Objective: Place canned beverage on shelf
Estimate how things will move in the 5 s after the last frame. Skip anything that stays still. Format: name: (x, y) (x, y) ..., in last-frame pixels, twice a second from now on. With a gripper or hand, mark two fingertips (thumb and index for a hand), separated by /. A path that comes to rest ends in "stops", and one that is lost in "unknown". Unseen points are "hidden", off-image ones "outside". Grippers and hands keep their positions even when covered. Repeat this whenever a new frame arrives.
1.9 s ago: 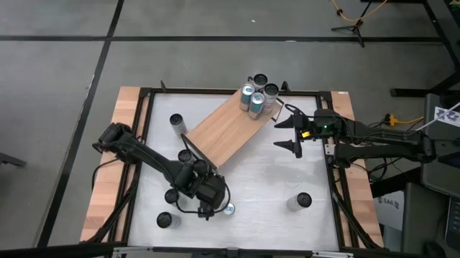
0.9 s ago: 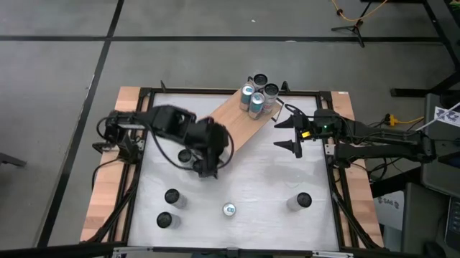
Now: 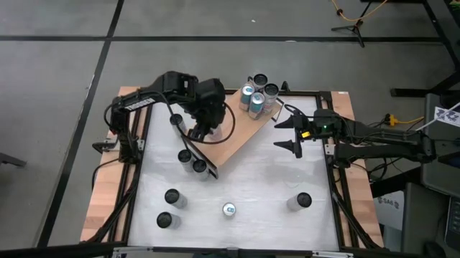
robot's left gripper: (217, 119)/(213, 132) (216, 125)/(210, 137) (221, 126)/(214, 137) (222, 124)/(214, 137) (221, 122)/(214, 135) (222, 118)/(214, 135) (222, 115)/(213, 134) (219, 113)/(211, 133) (209, 108)/(205, 128) (190, 100)/(193, 122) (197, 115)/(201, 134)

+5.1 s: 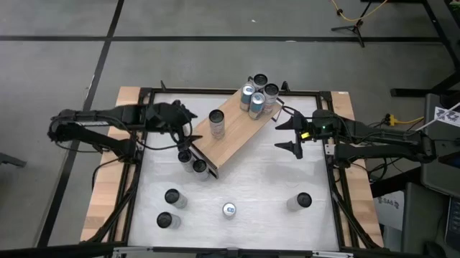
white can with black lid: (217, 124) (217, 124) (217, 124) (217, 124) (217, 122) (219, 112) (221, 101) (223, 92) (230, 89) (236, 85) (240, 82)
robot's left gripper: (198, 117)/(203, 136) (208, 120)/(213, 138) (217, 117)/(224, 134) (218, 118)/(224, 135) (219, 118)/(224, 133) (219, 115)/(224, 125) (218, 100)/(223, 110) (226, 80)/(231, 90) (235, 68)/(240, 77) (239, 76)/(244, 84) (239, 79)/(243, 88)

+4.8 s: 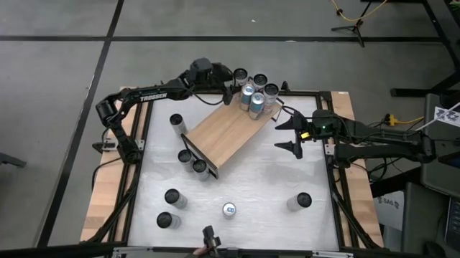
human hand: (207, 250)/(205, 246) (206, 250)/(204, 246) (207, 250)/(205, 245) (208, 248)/(204, 244) (209, 247)/(205, 243) (210, 247)/(207, 242) (205, 248)/(203, 243) outside outside (188, 251)/(185, 248) (192, 249)/(190, 246)
robot's left gripper: (240, 78)/(244, 87) (238, 78)/(242, 86) (239, 79)/(244, 89) (239, 78)/(244, 89) (240, 73)/(246, 84) (242, 66)/(248, 77) (242, 57)/(248, 70) (231, 53)/(237, 65) (217, 74)/(222, 82) (222, 83)/(227, 90) (229, 78)/(234, 84)

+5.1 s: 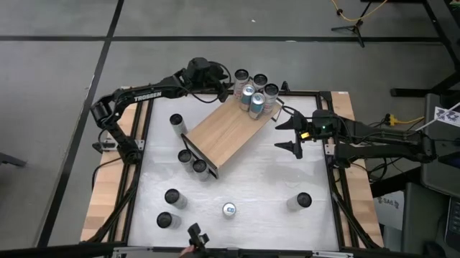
human hand: (193, 249)/(191, 246) (188, 251)/(185, 248) (195, 253)/(192, 250) (195, 252)/(192, 249) (194, 250)/(192, 247) (194, 249)/(192, 245) (194, 248)/(193, 243) (203, 249)/(201, 245) (199, 249)/(198, 246) outside outside
robot's left gripper: (229, 77)/(234, 84) (224, 83)/(229, 90) (230, 83)/(234, 90) (233, 75)/(238, 82) (234, 73)/(239, 80) (229, 68)/(235, 75) (228, 68)/(234, 74) (235, 72)/(241, 79) (234, 70)/(240, 77) (223, 69)/(229, 76) (206, 74)/(211, 83)

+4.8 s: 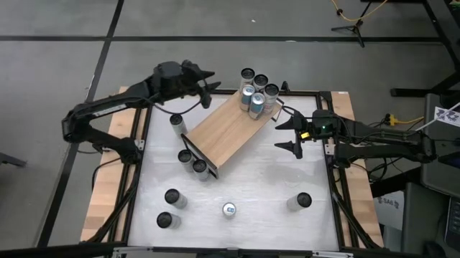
robot's left gripper: (214, 73)/(220, 82) (187, 79)/(191, 89) (184, 113)/(185, 124) (187, 120)/(187, 131) (187, 124)/(187, 135) stops
robot's right gripper: (274, 144)/(275, 129) (273, 144)/(272, 128) (268, 161)/(259, 143) (247, 188)/(235, 170) (235, 209)/(227, 190) (232, 213)/(226, 194) (233, 216)/(227, 198) (233, 217)/(227, 199) (228, 223)/(221, 205) (229, 221)/(222, 205) (227, 216)/(223, 205)

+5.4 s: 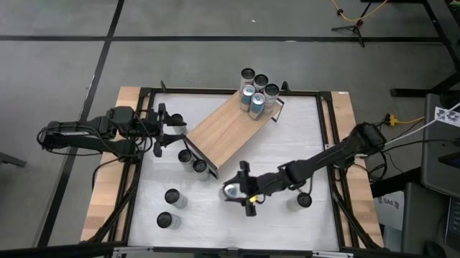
teal and white can with silver top: (229, 192) (235, 155) (240, 123) (242, 121) (239, 125) stops
robot's left gripper: (187, 125)/(187, 136) (187, 125)/(187, 136) (187, 125)/(187, 136) (191, 126)/(190, 137) (203, 128)/(203, 139) (208, 129)/(207, 140) stops
robot's right gripper: (225, 198)/(224, 186) (234, 163)/(237, 150) (237, 112)/(245, 106) (238, 116)/(246, 110) (234, 122)/(242, 116) (234, 123)/(242, 117) (233, 124)/(241, 118) (231, 126)/(243, 116) (229, 125)/(240, 114) (231, 123)/(240, 107) (242, 139)/(240, 121)

